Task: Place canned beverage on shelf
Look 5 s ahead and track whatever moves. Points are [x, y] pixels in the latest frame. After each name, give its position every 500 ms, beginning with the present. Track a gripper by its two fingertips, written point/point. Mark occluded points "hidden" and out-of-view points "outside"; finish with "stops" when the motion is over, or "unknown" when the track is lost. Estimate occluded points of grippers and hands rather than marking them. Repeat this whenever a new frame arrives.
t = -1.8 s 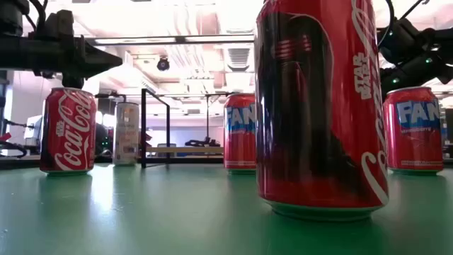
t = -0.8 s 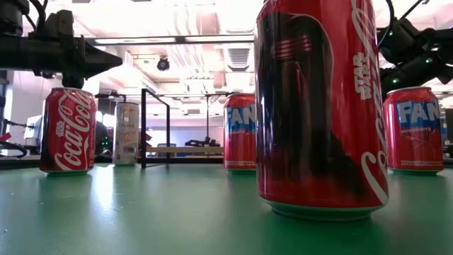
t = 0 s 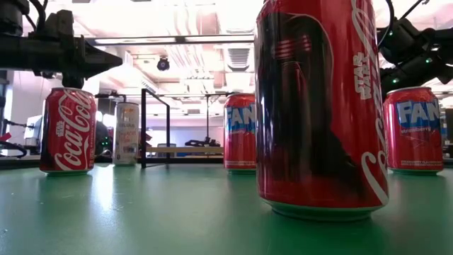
robot's right gripper: [327, 140]/[327, 140] [327, 140]/[327, 140] [327, 140]/[327, 140] [327, 140]/[327, 140] [327, 140]/[327, 140] [327, 140]/[327, 140] [327, 140]/[327, 140] [327, 140]/[327, 140] [325, 137]/[325, 137] [316, 115]/[316, 115] [318, 113]/[318, 113]

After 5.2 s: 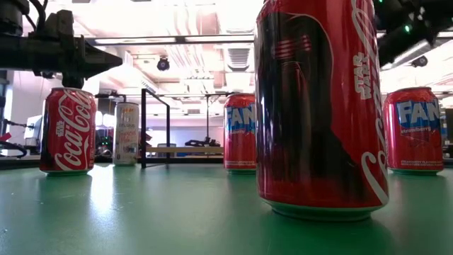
robot's right gripper: [326, 107]/[326, 107] [331, 109]/[331, 109] [326, 103]/[326, 103] [331, 99]/[331, 99] [342, 115]/[342, 115] [342, 114]/[342, 114] [337, 114]/[345, 114] [325, 119]/[343, 120] [324, 129]/[342, 131] [318, 126]/[336, 129] [316, 127]/[339, 131]

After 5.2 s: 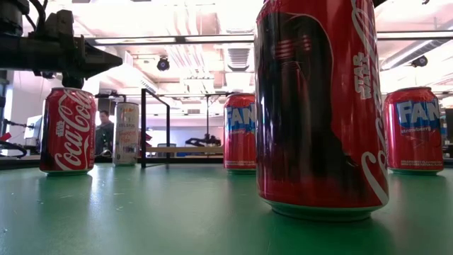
robot's right gripper: [316, 133]/[338, 136] [316, 137]/[337, 140] [317, 136]/[332, 139] [326, 117]/[340, 121] [349, 96]/[366, 101] [351, 89]/[367, 95] [319, 75]/[334, 83] [295, 71]/[306, 78] [280, 84]/[288, 88] [273, 99]/[282, 102] [274, 114]/[283, 116]

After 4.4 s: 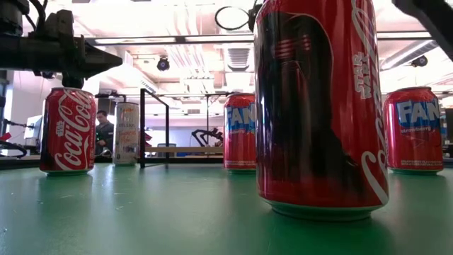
robot's right gripper: [275, 99]/[283, 102] [274, 112]/[282, 114] [275, 114]/[284, 117] [274, 115]/[283, 119] [274, 117]/[283, 120] [274, 118]/[283, 121] [273, 118]/[284, 122] [274, 97]/[288, 104] [300, 72]/[320, 80] [364, 86]/[400, 90] [382, 112]/[423, 115]

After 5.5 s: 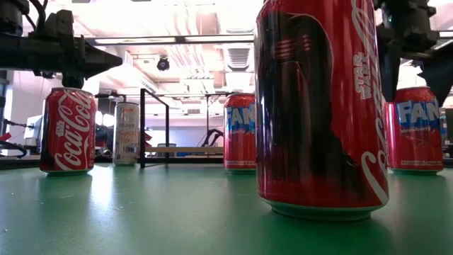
red strawberry Fanta can: [413, 131] [413, 131] [400, 124] [365, 98] hidden hidden [259, 114] [263, 119] stops
robot's right gripper: [387, 135]/[430, 142] [379, 147]/[420, 154] [378, 147]/[411, 153] [328, 105]/[353, 116] [282, 91]/[299, 98] [254, 102]/[278, 108] [238, 114]/[260, 120] [242, 118]/[262, 123] stops

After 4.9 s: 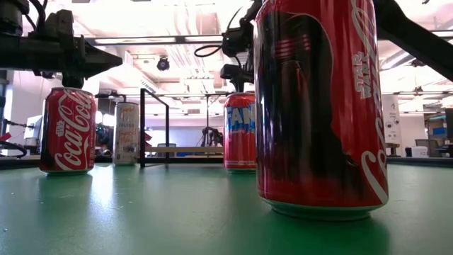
robot's right gripper: [241, 120]/[263, 124] [242, 127]/[265, 130] [239, 127]/[264, 130] [240, 124]/[267, 126] [240, 118]/[272, 117] [239, 114]/[271, 116] [246, 128]/[278, 128] [244, 123]/[274, 124] [243, 127]/[272, 127] [238, 131]/[266, 132] [241, 136]/[261, 137]

